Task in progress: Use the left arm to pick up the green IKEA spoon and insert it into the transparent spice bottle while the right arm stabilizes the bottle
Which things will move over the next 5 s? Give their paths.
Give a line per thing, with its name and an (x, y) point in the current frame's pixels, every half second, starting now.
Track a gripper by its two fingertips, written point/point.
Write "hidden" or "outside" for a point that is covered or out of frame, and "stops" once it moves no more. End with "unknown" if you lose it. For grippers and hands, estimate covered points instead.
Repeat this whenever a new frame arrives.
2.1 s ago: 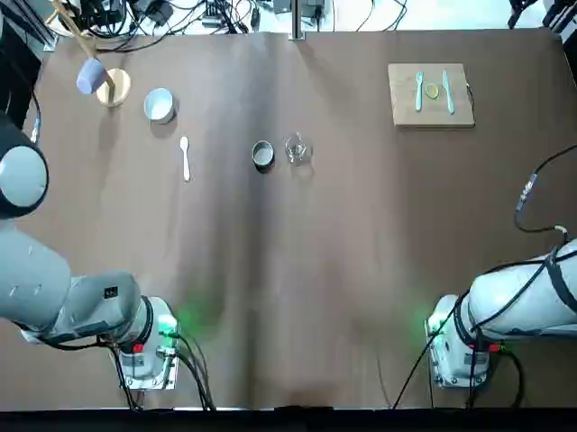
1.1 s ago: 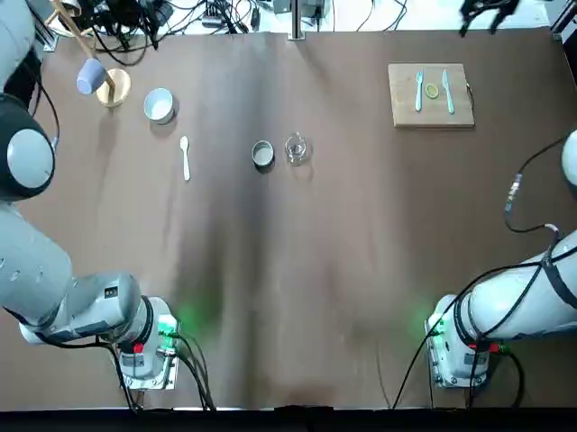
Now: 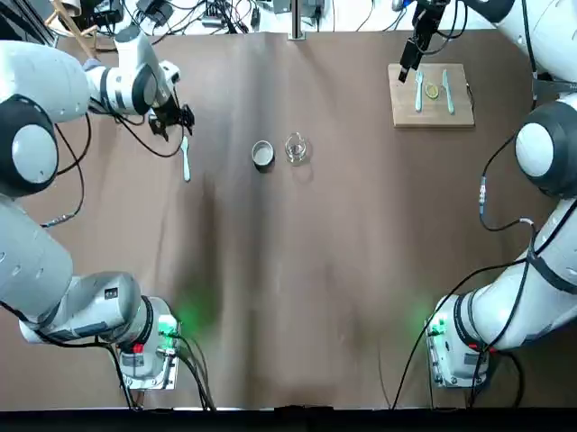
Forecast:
pale green plastic spoon: (186, 158) (186, 158) (186, 158) (186, 158) (186, 158) (186, 158) (182, 149) (178, 138) (173, 127) (189, 111) (204, 95)
left gripper: (167, 139)/(191, 134) (174, 156)/(195, 151) (180, 167)/(198, 161) (182, 170)/(198, 164) (182, 170)/(195, 165) (184, 168)/(191, 166) (181, 158)/(187, 156) (177, 146)/(183, 144) (172, 134)/(179, 132) (190, 119)/(196, 117) (206, 105)/(213, 102)
right gripper: (400, 79)/(404, 82) (390, 74)/(396, 87) (373, 84)/(382, 103) (357, 106)/(363, 125) (338, 129)/(340, 150) (327, 142)/(327, 164) (320, 142)/(319, 165) (313, 139)/(312, 163) (306, 137)/(306, 161) (303, 140)/(304, 164) (301, 142)/(302, 167)

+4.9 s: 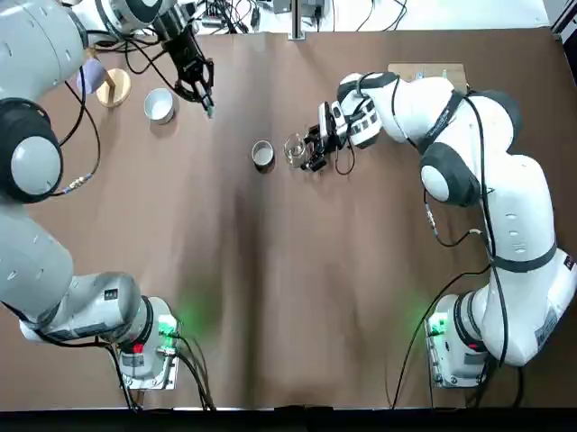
pale green plastic spoon: (203, 96) (213, 88) (215, 85) (228, 84) (250, 78) (275, 81) (284, 98) (288, 109) (291, 118) (293, 127) (296, 134)
left gripper: (205, 106)/(211, 104) (216, 99)/(222, 95) (217, 96)/(224, 93) (228, 95)/(235, 89) (249, 82)/(253, 74) (274, 82)/(276, 73) (283, 98)/(285, 90) (287, 109)/(289, 101) (290, 117)/(292, 109) (293, 126)/(295, 118) (295, 131)/(297, 124)

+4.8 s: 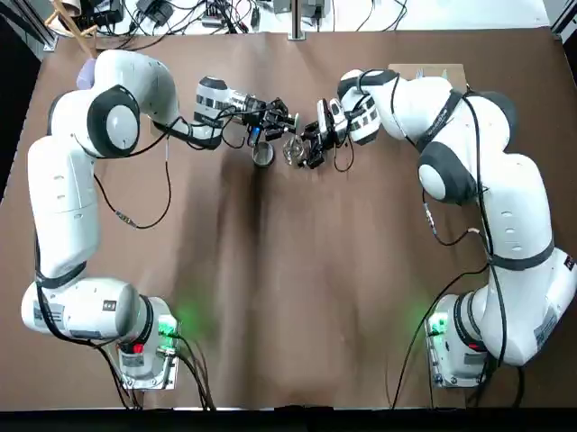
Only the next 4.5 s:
pale green plastic spoon: (296, 131) (296, 137) (300, 145) stops
left gripper: (295, 130)/(297, 121) (296, 134)/(297, 127) (291, 142)/(298, 124) (288, 140)/(296, 114) (272, 119)/(283, 92) (242, 101)/(259, 74) (198, 91)/(222, 74) (173, 75)/(200, 63) (150, 57)/(180, 51) (128, 39)/(160, 39)
right gripper: (298, 140)/(299, 165) (298, 140)/(299, 165) (298, 140)/(299, 165) (297, 140)/(299, 165) (300, 138)/(304, 163) (312, 135)/(317, 160) (333, 113)/(337, 132) (365, 82)/(372, 95) (398, 50)/(409, 56) (432, 18)/(447, 18)

